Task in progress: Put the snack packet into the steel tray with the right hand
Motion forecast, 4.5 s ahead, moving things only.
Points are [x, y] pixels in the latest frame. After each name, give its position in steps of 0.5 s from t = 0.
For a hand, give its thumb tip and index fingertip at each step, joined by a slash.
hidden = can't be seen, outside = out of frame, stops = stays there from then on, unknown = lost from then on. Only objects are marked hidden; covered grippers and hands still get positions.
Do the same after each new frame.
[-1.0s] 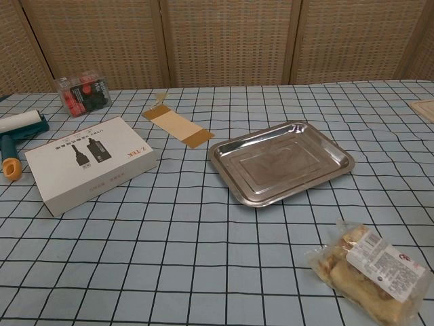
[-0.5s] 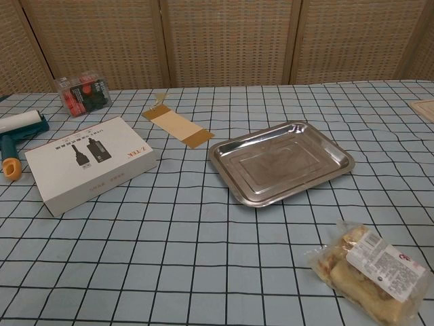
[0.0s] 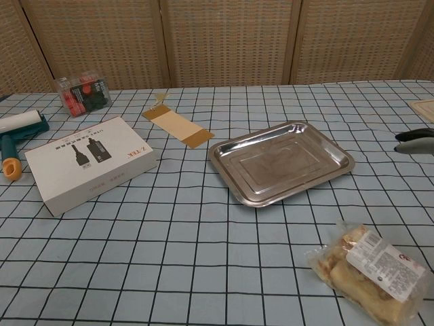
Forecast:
clear snack packet: [370, 275] [370, 275] [370, 275] [376, 284] [378, 264] [337, 140] [292, 111] [281, 112] [267, 151] [264, 161]
right robot hand: [433, 234]/[394, 149] [433, 306]/[342, 213] [408, 319]/[319, 223] [402, 325]/[337, 250] [392, 306]/[331, 244] [336, 176]/[297, 124] [283, 140]/[260, 98] [272, 138]/[251, 99] [280, 134]/[250, 77] [338, 133]/[305, 59]

